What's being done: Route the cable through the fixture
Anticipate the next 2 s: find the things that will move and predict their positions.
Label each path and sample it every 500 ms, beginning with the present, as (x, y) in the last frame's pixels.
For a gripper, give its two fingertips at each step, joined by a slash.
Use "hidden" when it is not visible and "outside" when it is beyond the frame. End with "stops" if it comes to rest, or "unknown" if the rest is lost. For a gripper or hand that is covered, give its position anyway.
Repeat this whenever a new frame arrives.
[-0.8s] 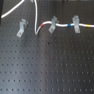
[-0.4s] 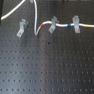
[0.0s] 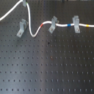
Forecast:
white cable with colored bands: (34, 36) (36, 34) (37, 30) (40, 27) (42, 25)
robot gripper: (25, 6)/(25, 4) (21, 11)/(22, 8) (17, 12)/(18, 10) (16, 18)/(17, 15) (16, 23)/(17, 21)

